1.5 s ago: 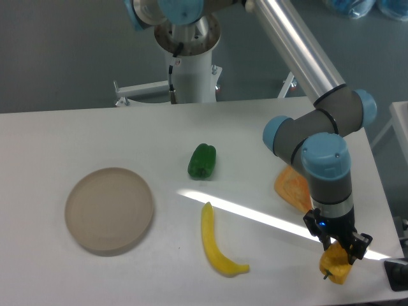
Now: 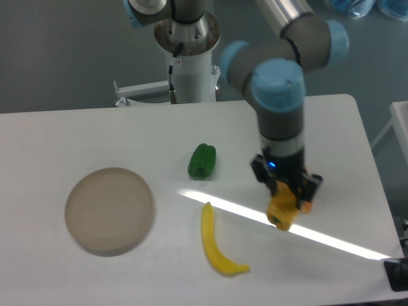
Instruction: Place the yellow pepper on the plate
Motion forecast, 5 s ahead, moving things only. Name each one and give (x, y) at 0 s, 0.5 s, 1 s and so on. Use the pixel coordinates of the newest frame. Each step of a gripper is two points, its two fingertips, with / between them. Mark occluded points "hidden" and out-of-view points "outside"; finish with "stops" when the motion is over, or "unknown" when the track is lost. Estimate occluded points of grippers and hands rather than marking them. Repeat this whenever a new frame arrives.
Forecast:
yellow bell pepper: (284, 207) (211, 191) (153, 191) (122, 201) (112, 202) stops
gripper: (297, 205)/(278, 197) (226, 177)/(207, 172) (161, 189)/(142, 185) (132, 200)/(115, 194) (122, 199)/(107, 192) (123, 202)/(108, 195) (123, 204)/(108, 196) (123, 203)/(108, 196) (128, 204)/(104, 192) (130, 201)/(99, 187) (181, 198)/(148, 185)

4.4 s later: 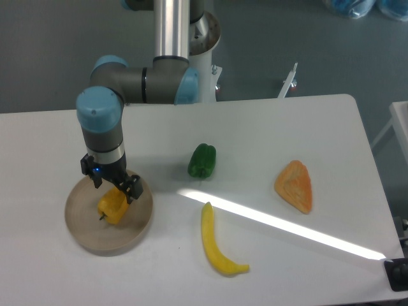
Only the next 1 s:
gripper: (130, 202)/(99, 187) (170, 198)/(138, 185) (264, 190)/(231, 175)

